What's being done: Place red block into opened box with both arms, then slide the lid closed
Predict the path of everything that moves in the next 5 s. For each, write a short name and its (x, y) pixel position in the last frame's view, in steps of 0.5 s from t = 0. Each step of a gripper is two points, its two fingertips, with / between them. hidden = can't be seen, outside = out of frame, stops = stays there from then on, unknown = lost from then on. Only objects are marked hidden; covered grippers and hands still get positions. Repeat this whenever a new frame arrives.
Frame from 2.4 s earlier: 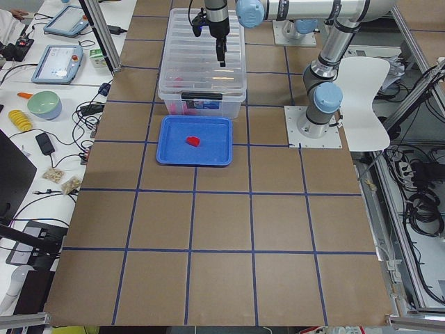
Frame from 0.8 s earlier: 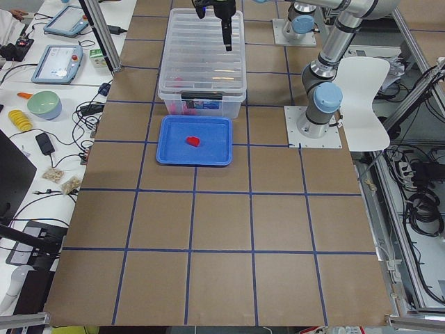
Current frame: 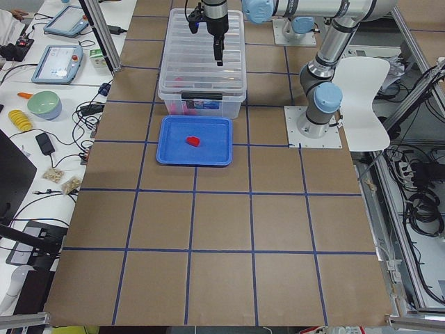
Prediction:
red block: (193, 141) (193, 141) (193, 141) (193, 141) (193, 141) (193, 142) (193, 142) (193, 142) (191, 130) (189, 115) (192, 89)
clear ribbed plastic lid: (204, 52) (204, 50) (204, 48) (205, 43) (205, 36) (206, 32) (206, 29) (207, 26) stops
left gripper: (220, 66)/(219, 62) (210, 90)/(208, 85) (200, 113)/(198, 109) (192, 132)/(190, 128) (187, 146)/(186, 140) (188, 146)/(187, 140) (189, 147)/(189, 141) (190, 146)/(190, 140) (188, 134)/(188, 128) (187, 119)/(187, 115) (189, 93)/(189, 88)

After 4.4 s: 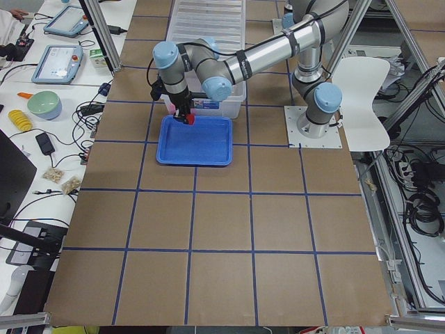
red block: (189, 119) (192, 92) (196, 82) (200, 77) (202, 83) (205, 89) (206, 92) hidden hidden hidden hidden
left gripper: (186, 123)/(186, 118) (189, 96)/(189, 91) (193, 86)/(193, 81) (197, 81)/(197, 76) (200, 86)/(200, 82) (202, 92)/(202, 87) (203, 96)/(203, 92) (204, 99)/(204, 94) (205, 102)/(205, 97) (202, 100)/(202, 95) (197, 97)/(197, 92)

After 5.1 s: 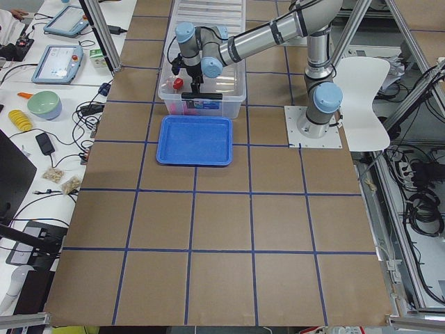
clear ribbed plastic lid: (207, 23) (207, 23) (207, 23) (207, 23) (207, 23) (207, 26) (206, 33) (205, 42) (204, 51) stops
left gripper: (196, 97)/(195, 91) (194, 83)/(193, 78) (195, 73)/(194, 68) (202, 69)/(201, 64) (208, 65)/(208, 60) stops

